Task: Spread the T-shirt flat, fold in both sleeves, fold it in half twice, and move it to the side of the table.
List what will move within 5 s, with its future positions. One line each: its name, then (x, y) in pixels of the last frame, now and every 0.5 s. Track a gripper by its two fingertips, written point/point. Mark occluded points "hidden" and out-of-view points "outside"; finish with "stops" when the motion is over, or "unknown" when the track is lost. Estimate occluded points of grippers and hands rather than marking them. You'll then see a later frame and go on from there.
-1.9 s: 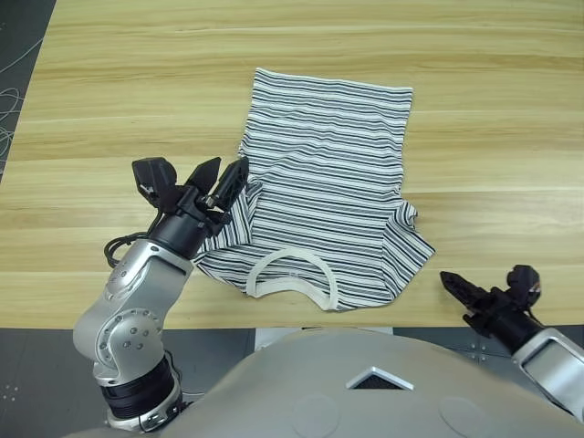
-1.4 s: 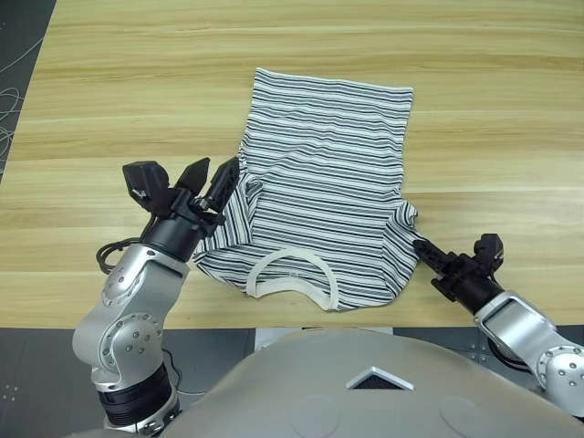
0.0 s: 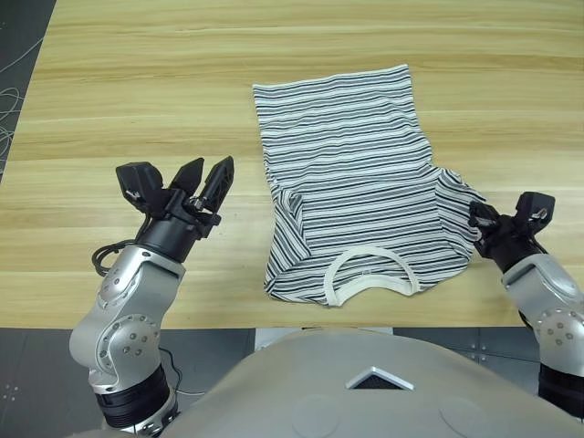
black and white striped T-shirt: (356, 190) (351, 190) (346, 190) (345, 190) (345, 191) (345, 191) (345, 191) (344, 190) (344, 190) (346, 190) (347, 196)
left gripper: (203, 158)/(231, 156) (203, 160)/(231, 158) (203, 162)/(231, 160) (201, 162)/(230, 160) (206, 164)/(234, 167) (229, 161)/(256, 189) (240, 214)/(240, 240) (274, 249)/(269, 260) (299, 268)/(293, 271) (300, 273)/(295, 274) (301, 279)/(295, 281)
right gripper: (470, 206)/(474, 203) (439, 222)/(443, 219) (408, 238)/(412, 236) (399, 233)/(411, 230) (407, 218)/(423, 212) (474, 167)/(490, 152) (469, 240)/(472, 221) (437, 256)/(435, 249) (420, 255)/(416, 252) (430, 248)/(426, 246) (426, 269)/(422, 267)

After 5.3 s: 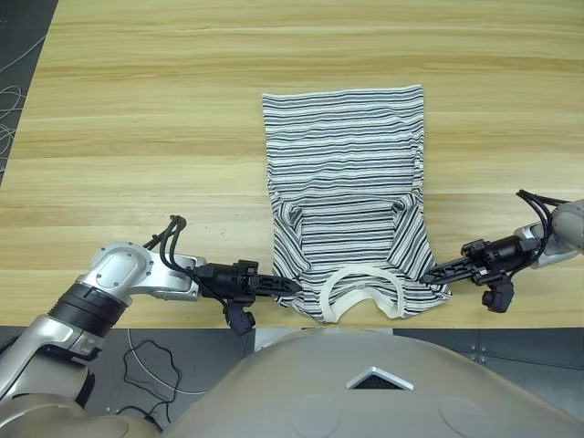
black and white striped T-shirt: (349, 206) (352, 215) (350, 200) (349, 184) (349, 156) (353, 141) (353, 142) (352, 143) (351, 143) (347, 152) (343, 160)
left gripper: (303, 288)/(297, 290) (303, 287)/(297, 289) (310, 254)/(304, 258) (317, 222)/(311, 226) (283, 109)/(282, 114) (292, 86)/(291, 91) (268, 88)/(283, 97) (245, 91)/(274, 103) (221, 93)/(266, 109) (245, 114)/(280, 141) (270, 135)/(295, 172)
right gripper: (422, 281)/(419, 279) (421, 303)/(417, 301) (406, 264)/(401, 261) (391, 224)/(386, 221) (395, 142)/(393, 138) (408, 94)/(408, 89) (413, 99)/(412, 87) (418, 103)/(416, 84) (422, 108)/(421, 81) (417, 134)/(416, 112) (411, 161)/(412, 144)

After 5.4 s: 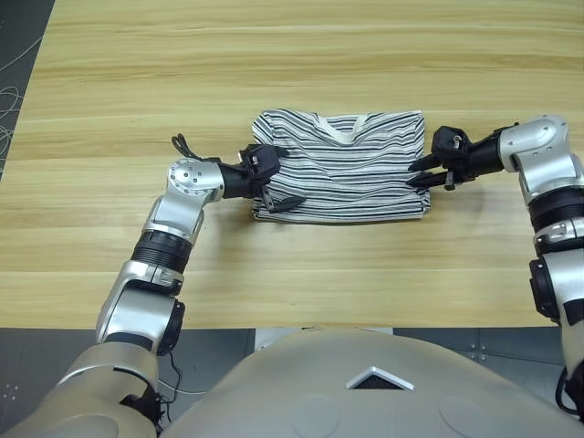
black and white striped T-shirt: (339, 167) (338, 162) (337, 159) (336, 159) (324, 160) (302, 160) (296, 158) (291, 166) (283, 188) (292, 202) (303, 207)
left gripper: (289, 152)/(307, 198) (280, 145)/(302, 188) (272, 125)/(299, 167) (293, 129)/(316, 176) (307, 198)/(314, 245) (242, 160)/(254, 212) (192, 111)/(210, 168) (196, 110)/(215, 166) (202, 112)/(219, 169) (230, 127)/(242, 184) (255, 141)/(262, 198)
right gripper: (406, 183)/(408, 169) (402, 179)/(404, 166) (399, 159)/(402, 146) (402, 100)/(409, 86) (403, 91)/(411, 77) (398, 98)/(406, 83) (381, 117)/(387, 96) (352, 154)/(353, 128) (340, 198)/(338, 181) (367, 226)/(367, 218) (392, 231)/(391, 229)

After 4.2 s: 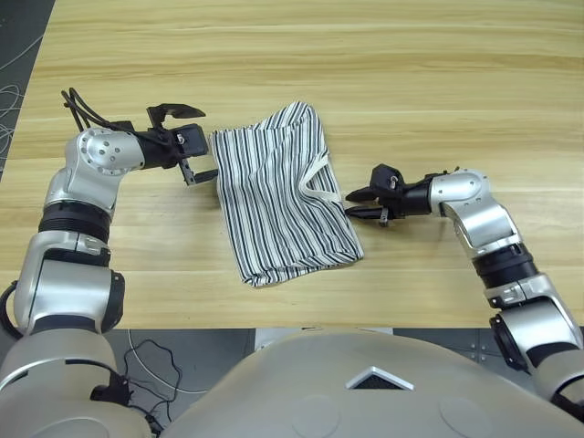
black and white striped T-shirt: (282, 197) (299, 205) (304, 207) (306, 210) (310, 216) (311, 220) (311, 221) (319, 231) (327, 241) (323, 241) (316, 221)
left gripper: (205, 114)/(222, 172) (246, 136)/(255, 193) (256, 142)/(263, 200) (259, 145)/(266, 202) (267, 153)/(273, 212) (275, 160)/(280, 218) (273, 152)/(280, 210) (245, 115)/(263, 176) (217, 78)/(245, 142) (274, 125)/(297, 176) (302, 141)/(320, 192)
right gripper: (344, 212)/(345, 198) (382, 235)/(381, 231) (395, 222)/(393, 220) (390, 236)/(387, 233) (381, 250)/(378, 247) (354, 253)/(350, 250) (344, 258)/(340, 255) (358, 275)/(354, 273) (372, 293)/(368, 290) (363, 288)/(359, 286) (339, 222)/(334, 219)

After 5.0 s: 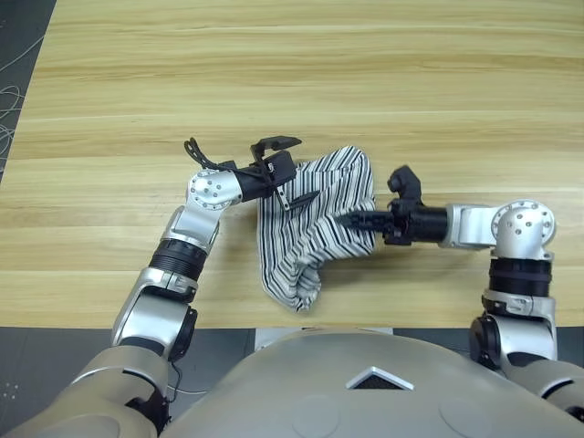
black and white striped T-shirt: (316, 221) (323, 199) (324, 197) (325, 193) (325, 188) (326, 183) stops
left gripper: (302, 141)/(320, 192) (306, 147)/(320, 195) (304, 147)/(319, 195) (315, 163)/(331, 215) (326, 180)/(342, 234) (338, 196)/(353, 254) (331, 200)/(347, 253) (325, 203)/(342, 253) (321, 203)/(337, 250) (317, 177)/(338, 224) (310, 160)/(334, 206)
right gripper: (339, 222)/(334, 219) (337, 177)/(333, 174) (343, 173)/(339, 171) (342, 169)/(339, 165) (342, 164)/(338, 160) (341, 160)/(338, 155) (345, 146)/(343, 139) (349, 132)/(348, 122) (353, 109)/(350, 83) (325, 154)/(331, 124) (315, 199)/(325, 169)

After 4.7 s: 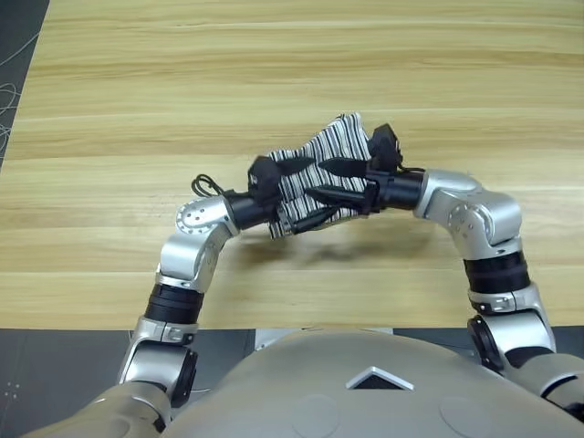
black and white striped T-shirt: (327, 179) (327, 180) (327, 182) (331, 186) (341, 187) (351, 183) (422, 174) (568, 161) (582, 172) stops
left gripper: (315, 160)/(339, 207) (306, 161)/(331, 205) (297, 162)/(323, 203) (283, 163)/(310, 199) (270, 149)/(300, 187) (226, 94)/(270, 132) (147, 29)/(213, 52) (111, 5)/(186, 22) (126, 35)/(204, 55) (196, 152)/(269, 167) (216, 188)/(278, 199)
right gripper: (305, 191)/(318, 164) (321, 204)/(330, 173) (337, 218)/(342, 181) (354, 227)/(355, 188) (369, 195)/(372, 161) (354, 163)/(366, 134) (396, 184)/(406, 154) (547, 165)/(546, 140) outside (452, 161)/(508, 154) (422, 201)/(458, 195)

